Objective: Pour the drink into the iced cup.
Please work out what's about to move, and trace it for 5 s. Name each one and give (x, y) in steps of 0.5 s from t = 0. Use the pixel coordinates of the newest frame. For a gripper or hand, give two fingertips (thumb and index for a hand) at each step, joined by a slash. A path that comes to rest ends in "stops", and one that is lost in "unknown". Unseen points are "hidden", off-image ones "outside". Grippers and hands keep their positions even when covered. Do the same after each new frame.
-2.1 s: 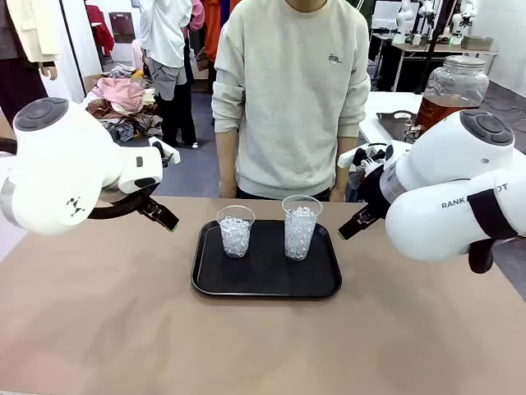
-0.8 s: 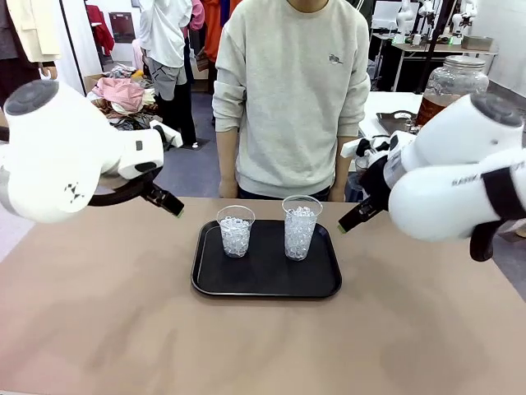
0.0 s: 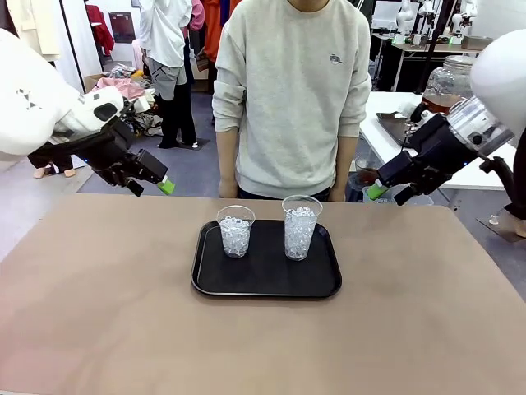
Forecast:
hand on the left: (234, 202)/(229, 211) (234, 202)/(229, 211) (234, 202)/(229, 211) (235, 202)/(230, 211) (235, 202)/(230, 211) (231, 202)/(226, 211) (225, 202)/(220, 211) (216, 200)/(210, 209) (223, 177)/(224, 186) (254, 151)/(266, 163) (272, 161)/(283, 179)
hand on the right: (330, 203)/(334, 212) (331, 203)/(335, 212) (332, 203)/(336, 212) (332, 203)/(336, 212) (331, 203)/(335, 212) (325, 203)/(330, 212) (320, 201)/(324, 210) (315, 199)/(318, 208) (309, 198)/(313, 206) stops
robot's left gripper: (169, 190)/(142, 191) (165, 192)/(138, 194) (166, 184)/(139, 191) (156, 160)/(134, 182) (154, 158)/(142, 188) (162, 165)/(152, 197) (160, 168)/(155, 198) stops
robot's right gripper: (395, 205)/(367, 198) (394, 207)/(366, 200) (391, 205)/(363, 192) (395, 189)/(377, 156) (391, 196)/(382, 157) (383, 201)/(378, 165) (380, 205)/(377, 171) stops

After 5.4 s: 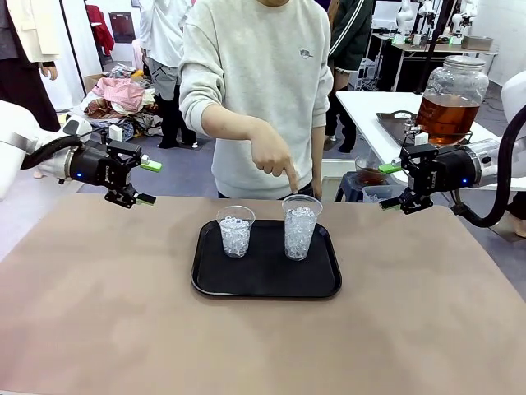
hand on the left: (287, 169)/(296, 192) (287, 168)/(296, 191) (287, 167)/(296, 190) (287, 165)/(296, 188) (288, 162)/(296, 184) (288, 160)/(297, 183) (288, 162)/(296, 184) (280, 154)/(291, 172) (273, 146)/(287, 160) (254, 166)/(260, 177) (235, 185)/(234, 195)
hand on the right: (313, 197)/(316, 205) (317, 198)/(320, 206) (321, 199)/(324, 207) (324, 200)/(327, 209) (325, 202)/(328, 210) (325, 202)/(329, 211) (326, 202)/(330, 211) (326, 202)/(330, 211) (326, 202)/(330, 211) outside outside
robot's right gripper: (380, 207)/(378, 173) (376, 201)/(377, 172) (374, 203)/(381, 192) (374, 204)/(381, 194) (361, 188)/(368, 190) (349, 191)/(358, 207) (344, 196)/(352, 213) (343, 196)/(351, 214) (330, 206)/(335, 228) (320, 213)/(324, 235) (310, 220)/(315, 242)

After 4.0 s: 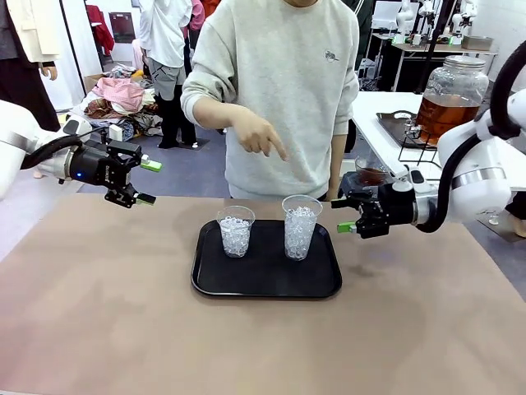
tall clear plastic cup with ice: (300, 228) (300, 228) (300, 228) (299, 228) (298, 227) (297, 227) (297, 227) (296, 227) (296, 225) (299, 207) (307, 178)
hand on the left: (273, 146)/(287, 160) (254, 166)/(260, 177) (235, 185)/(234, 195) (227, 194)/(223, 203) (227, 196)/(223, 204) (228, 198)/(223, 206) (228, 198)/(223, 207) (228, 198)/(224, 207) (228, 198)/(224, 207) (228, 198)/(224, 206) (233, 194)/(228, 201)
robot's right gripper: (330, 206)/(335, 228) (320, 213)/(324, 235) (310, 220)/(315, 242) (305, 223)/(310, 245) (301, 223)/(306, 245) (295, 223)/(298, 244) (289, 220)/(290, 240) (285, 222)/(286, 240) (283, 223)/(284, 237) (286, 202)/(288, 214) (292, 173)/(295, 184)

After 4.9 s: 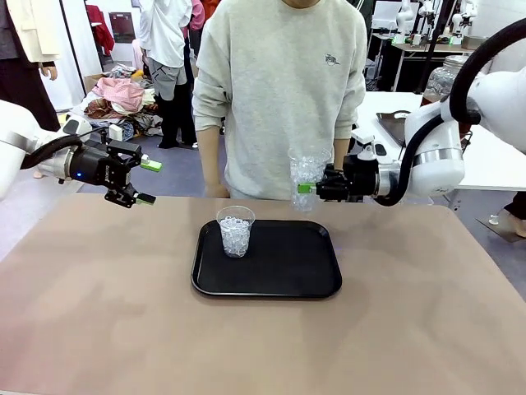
tall clear plastic cup with ice: (307, 178) (307, 177) (307, 177) (307, 177) (308, 177) (308, 177) (308, 177) (308, 177) (306, 177) (301, 176) (296, 175)
hand on the left: (228, 197)/(224, 206) (250, 178)/(245, 184) (272, 158)/(266, 163) (292, 145)/(301, 146) (307, 144)/(321, 147) (312, 146)/(323, 151) (312, 146)/(323, 151) (311, 146)/(323, 151) (309, 146)/(321, 151) (304, 146)/(316, 150) (298, 145)/(311, 149)
robot's right gripper: (292, 176)/(295, 187) (292, 176)/(295, 187) (292, 176)/(295, 187) (292, 176)/(295, 187) (292, 176)/(295, 187) (292, 176)/(295, 187) (292, 176)/(295, 187) (292, 175)/(295, 186) (294, 175)/(298, 189) (312, 176)/(317, 191) (336, 188)/(345, 207)

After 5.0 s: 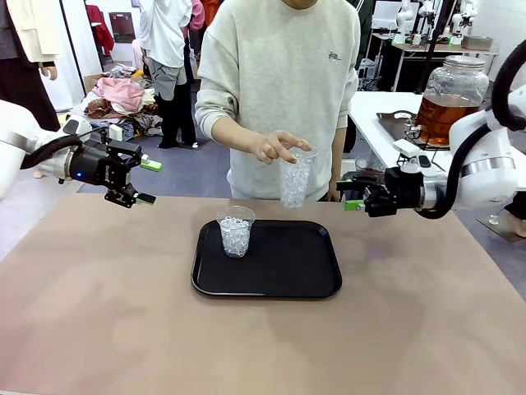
tall clear plastic cup with ice: (296, 175) (293, 175) (290, 174) (305, 170) (342, 163) (380, 156) (392, 150) stops
hand on the left: (298, 145)/(311, 149) (295, 145)/(307, 149) (291, 144)/(303, 149) (310, 139)/(321, 138) (358, 124)/(366, 120) (406, 109)/(411, 102) (413, 112)/(419, 111) stops
hand on the right: (329, 198)/(333, 205) (327, 196)/(332, 203) (325, 194)/(332, 202) (328, 178)/(335, 184) (354, 166)/(362, 165) (380, 154)/(389, 145) (390, 146)/(399, 135) stops
robot's right gripper: (336, 188)/(345, 207) (356, 202)/(365, 224) (360, 204)/(369, 226) stops

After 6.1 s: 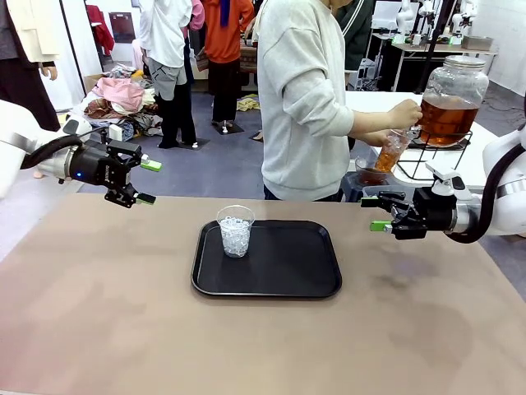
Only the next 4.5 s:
tall clear plastic cup with ice: (393, 149) (393, 149) (393, 149) (390, 149) (382, 148) (382, 129) (399, 108) (409, 108) stops
hand on the left: (416, 114)/(422, 114) (416, 114)/(422, 114) (416, 114)/(421, 113) (414, 112)/(419, 109) (412, 108)/(415, 100) (390, 123)/(394, 117) (368, 143)/(374, 140) (351, 162)/(357, 164) (331, 181)/(336, 187) (326, 186)/(330, 192)
hand on the right: (390, 144)/(399, 135) (390, 144)/(399, 135) (390, 144)/(399, 135) (386, 144)/(397, 135) (377, 143)/(390, 135) (377, 124)/(390, 117) (401, 104)/(407, 96) (414, 105)/(417, 95) (414, 108)/(418, 98) (412, 109)/(417, 100)

